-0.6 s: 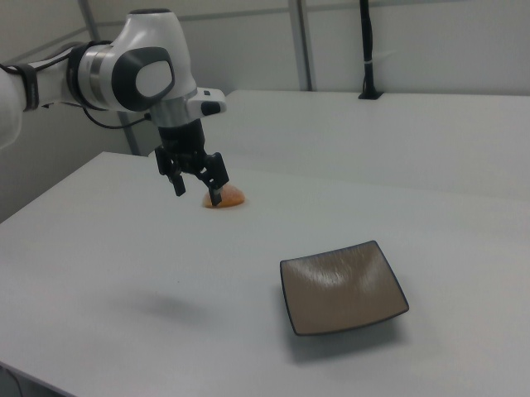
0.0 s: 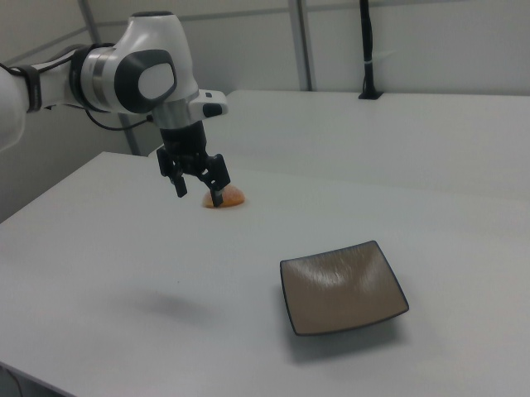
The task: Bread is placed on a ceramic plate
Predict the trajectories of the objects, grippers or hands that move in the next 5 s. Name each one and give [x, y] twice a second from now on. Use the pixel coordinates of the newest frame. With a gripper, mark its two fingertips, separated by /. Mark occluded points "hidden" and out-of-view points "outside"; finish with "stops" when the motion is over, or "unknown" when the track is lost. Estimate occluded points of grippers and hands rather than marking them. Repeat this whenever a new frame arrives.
orange bread roll: [224, 196] [224, 196] [224, 196] [224, 196] [224, 196] [224, 196] [224, 196] [224, 193] [225, 187] [240, 174] [261, 184]
gripper: [218, 205]/[185, 196] [218, 200]/[192, 187] [208, 188]/[201, 166] [198, 183]/[200, 158] [210, 191]/[208, 166] [221, 201]/[217, 177] [226, 203]/[220, 179] [228, 199]/[224, 188] [227, 188]/[225, 181] [241, 166]/[237, 158] [258, 175]/[254, 168]

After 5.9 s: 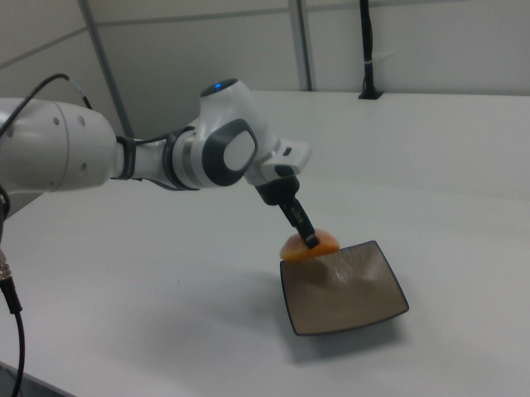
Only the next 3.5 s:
orange bread roll: [310, 246] [318, 263] [326, 281] [332, 296] stops
gripper: [315, 244]/[309, 237] [325, 270]/[319, 262] [333, 276]/[320, 256] [328, 244]/[313, 224] [279, 193]/[258, 175] [225, 182]/[197, 171] [197, 185]/[167, 176] [202, 188]/[172, 180]

